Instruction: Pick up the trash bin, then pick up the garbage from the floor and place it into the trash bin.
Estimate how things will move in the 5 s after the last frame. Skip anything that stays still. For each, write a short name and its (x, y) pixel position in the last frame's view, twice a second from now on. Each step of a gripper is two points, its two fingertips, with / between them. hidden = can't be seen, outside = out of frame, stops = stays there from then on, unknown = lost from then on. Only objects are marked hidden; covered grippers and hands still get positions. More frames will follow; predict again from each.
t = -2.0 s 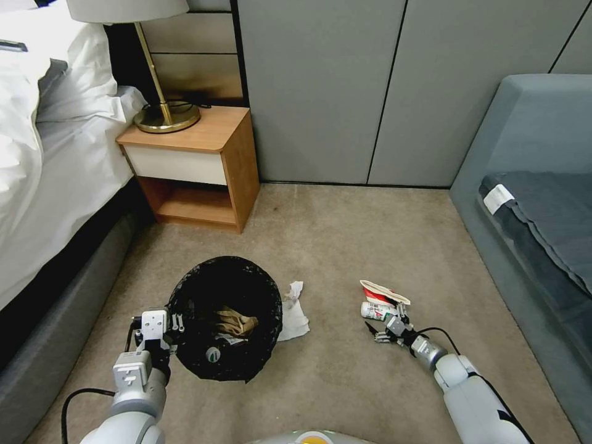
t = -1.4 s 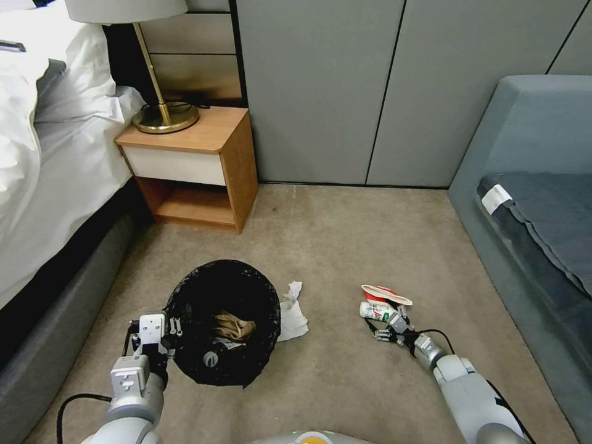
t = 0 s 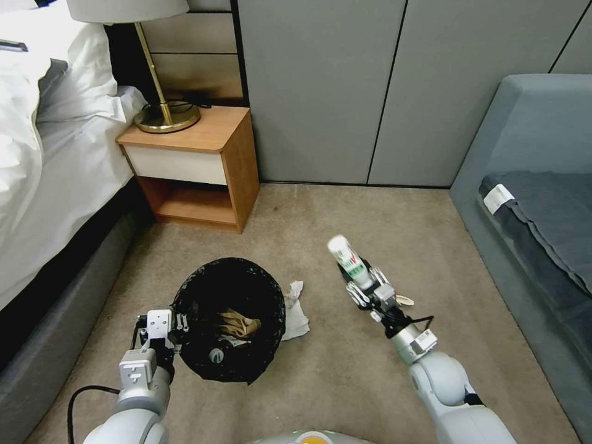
black lined trash bin: (228, 320) (234, 324) (243, 328) (247, 328) (244, 327) (241, 325) (234, 320) stops
white bottle with green label: (351, 262) (288, 283) (254, 300) (249, 310) (256, 311) (255, 311) (249, 308) stops
flattened red and white paper cup: (387, 297) (387, 297) (387, 297) (387, 297) (387, 297) (387, 297) (387, 297) (387, 299) (390, 309) (392, 319) (393, 323)
white paper tissue: (290, 321) (290, 321) (290, 321) (290, 321) (290, 321) (290, 321) (290, 321) (290, 323) (290, 335) (290, 347) (290, 352)
small crumpled white wrapper: (292, 294) (292, 294) (292, 294) (292, 294) (292, 294) (292, 294) (292, 294) (292, 296) (293, 305) (293, 314) (293, 317)
robot's left gripper: (180, 298)/(180, 298) (188, 301)/(188, 301) (197, 304)/(197, 304) (199, 304)/(200, 304) (196, 303)/(196, 303) (192, 304)/(192, 304) (186, 299)/(187, 299) stops
robot's right gripper: (353, 255)/(339, 264) (282, 274)/(266, 289) (253, 296)/(238, 312) (252, 296)/(234, 315) (265, 295)/(230, 333) (307, 260)/(267, 295) (417, 267)/(368, 277) (438, 295)/(390, 298) (445, 289)/(397, 291) (449, 281)/(402, 285) (428, 273)/(391, 293)

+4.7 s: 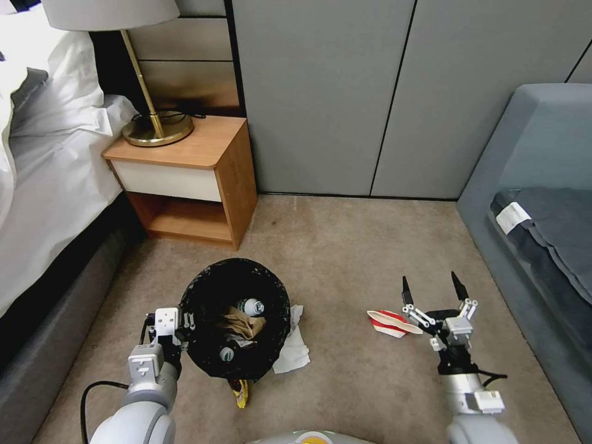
black lined trash bin: (236, 319) (235, 320) (235, 322) (234, 324) (234, 323) (234, 323) (236, 325) (241, 327) (244, 328) stops
white bottle with green label: (251, 307) (250, 308) (250, 310) (249, 311) (249, 310) (249, 310) (251, 312) (256, 313) (258, 315) stops
flattened red and white paper cup: (393, 323) (393, 323) (393, 323) (393, 322) (392, 317) (391, 309) (380, 277) (332, 251) (253, 286) (242, 300) (233, 302)
robot's left gripper: (187, 298)/(188, 298) (187, 298)/(187, 298) (186, 300)/(187, 300) (186, 303)/(186, 303) (185, 301)/(186, 301) (186, 300)/(187, 300) (188, 302)/(188, 302) (195, 305)/(196, 305) stops
robot's right gripper: (452, 276)/(404, 280) (412, 284)/(382, 311) (389, 312)/(372, 342) (403, 304)/(384, 329) (395, 310)/(382, 324) (392, 314)/(390, 316) (386, 283)/(385, 284) (318, 237)/(316, 238) (235, 301)/(233, 303) (242, 305)/(235, 313) (255, 298)/(226, 327)

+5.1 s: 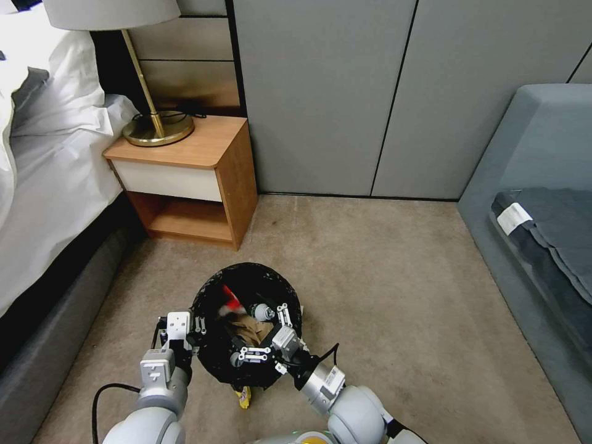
black lined trash bin: (246, 326) (244, 326) (233, 323) (232, 318) stops
white bottle with green label: (261, 312) (260, 313) (250, 312) (251, 304) stops
flattened red and white paper cup: (230, 302) (236, 297) (225, 297) (225, 290) stops
white paper tissue: (290, 352) (290, 352) (290, 352) (290, 352) (298, 350) (326, 350) (344, 353) (358, 356) stops
small crumpled white wrapper: (293, 317) (293, 317) (293, 317) (293, 317) (302, 317) (335, 320) (353, 324) (367, 327) stops
yellow snack wrapper: (240, 382) (240, 382) (242, 371) (242, 375) (252, 369) (281, 353) (296, 351) (308, 350) stops
robot's left gripper: (199, 302)/(199, 302) (197, 302)/(198, 302) (185, 302)/(186, 302) (184, 297)/(185, 297) stops
robot's right gripper: (257, 297)/(226, 330) (269, 276)/(232, 313) (395, 226)/(344, 245) (406, 255)/(358, 268) (403, 256)/(356, 269) (400, 258)/(353, 272) (398, 263)/(352, 276) (379, 298)/(342, 307) (374, 327)/(342, 339) (383, 339)/(353, 349) (381, 340)/(352, 349)

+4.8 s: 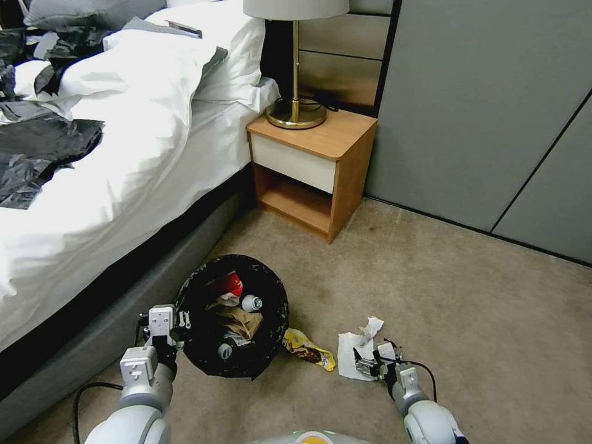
black lined trash bin: (232, 316) (232, 316) (231, 316) (233, 313) (234, 313) (236, 317) (242, 322) (246, 325) (246, 324) (244, 323) (241, 320)
white bottle with green label: (251, 302) (250, 302) (250, 302) (252, 300) (252, 300) (255, 304) hidden hidden (265, 309) (263, 309) (259, 307)
flattened red and white paper cup: (225, 288) (224, 288) (224, 288) (226, 285) (226, 286) (229, 289) (236, 293) (239, 296) (240, 294) (238, 293) (234, 291)
white paper tissue: (358, 356) (357, 356) (356, 356) (357, 353) (344, 332) (332, 270) (278, 285) (248, 312) (246, 328) (244, 336) (240, 333)
robot's left gripper: (183, 296)/(184, 296) (182, 296)/(182, 296) (182, 296)/(183, 296) (184, 292)/(184, 292) (185, 293)/(186, 293) (188, 296)/(188, 296) (196, 300)/(196, 300) (200, 302)/(200, 302) (200, 301)/(200, 301) (199, 300)/(200, 300) (192, 298)/(192, 298)
robot's right gripper: (384, 340)/(354, 349) (374, 341)/(353, 348) (364, 348)/(359, 350) (362, 343)/(362, 343) (349, 321)/(349, 321) (345, 255)/(345, 255) (286, 276)/(286, 276) (256, 305)/(256, 306) (263, 301)/(248, 314) (277, 298)/(243, 327) (346, 239)/(303, 262)

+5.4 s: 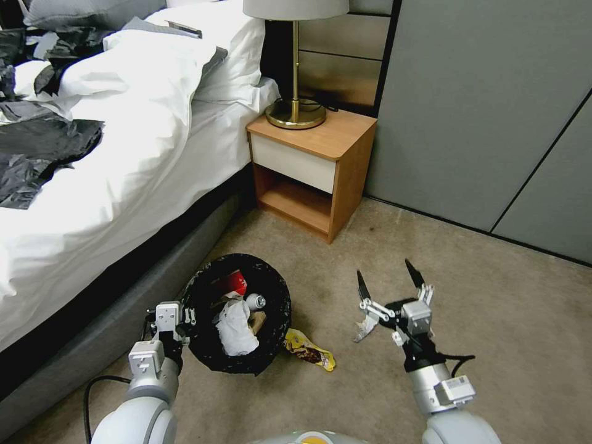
black lined trash bin: (236, 314) (235, 314) (235, 314) (236, 316) (236, 318) (237, 320) (237, 321) (237, 320) (238, 321) (242, 322) (248, 325)
white bottle with green label: (254, 302) (253, 301) (253, 302) (253, 303) (254, 305) (255, 307) (255, 308) (255, 307) (257, 307) (261, 308) (266, 311)
flattened red and white paper cup: (229, 286) (228, 286) (228, 287) (228, 287) (229, 289) (230, 290) (230, 291) (230, 291) (232, 291) (236, 292) (242, 295)
white paper tissue: (236, 327) (235, 327) (235, 328) (236, 329) (236, 331) (237, 333) (237, 334) (237, 334) (238, 334) (242, 335) (247, 339)
small crumpled white wrapper: (367, 327) (367, 327) (367, 327) (367, 327) (370, 323) (374, 318) (377, 315) (377, 313) (364, 288) (331, 227) (293, 261)
robot's left gripper: (189, 293)/(189, 293) (188, 293)/(188, 293) (186, 293)/(187, 293) (187, 295)/(188, 295) (188, 298)/(188, 298) (187, 298)/(188, 298) (188, 301)/(188, 301) (189, 299)/(189, 299) (190, 300)/(191, 300) (197, 300)/(197, 300) (200, 302)/(200, 302)
robot's right gripper: (406, 263)/(359, 274) (409, 271)/(366, 278) (394, 309)/(360, 306) (393, 334)/(362, 329) (386, 327)/(356, 323) (383, 333)/(356, 329) (378, 325)/(362, 323) (374, 322)/(370, 322) (371, 293)/(371, 293) (309, 241)/(309, 241) (241, 318)/(241, 318)

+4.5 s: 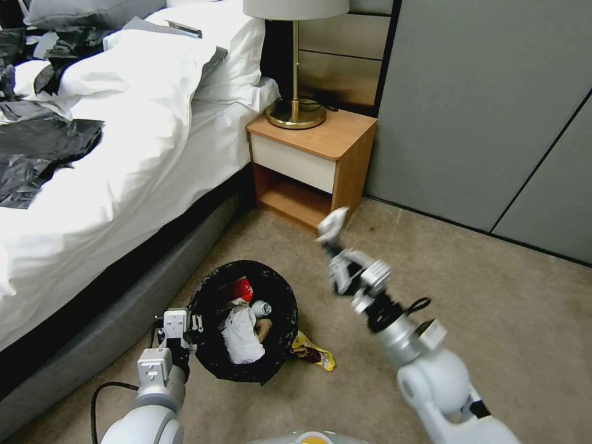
black lined trash bin: (242, 322) (248, 325) (254, 329) (255, 328) (254, 327) (248, 327) (240, 319) stops
white bottle with green label: (261, 308) (266, 311) (272, 314) (272, 314) (271, 313) (264, 312) (258, 306) stops
flattened red and white paper cup: (236, 292) (242, 295) (248, 297) (248, 297) (246, 296) (241, 296) (233, 290) stops
white paper tissue: (242, 335) (247, 339) (252, 342) (251, 342) (249, 341) (244, 340) (238, 333) stops
small crumpled white wrapper: (331, 227) (293, 261) (255, 296) (252, 316) (257, 321) (255, 322) (253, 316) stops
yellow snack wrapper: (309, 350) (309, 350) (309, 350) (309, 350) (309, 350) (309, 350) (309, 350) (315, 350) (334, 352) (344, 353) (345, 353)
robot's right gripper: (309, 241)/(309, 241) (241, 318)/(241, 318) (244, 315)/(240, 319) (256, 304)/(235, 327) (265, 297)/(233, 333) (328, 231)/(285, 261) (404, 253)/(357, 268) (399, 265)/(354, 280) (390, 273)/(346, 288) (368, 276)/(330, 297) (331, 317)/(302, 339)

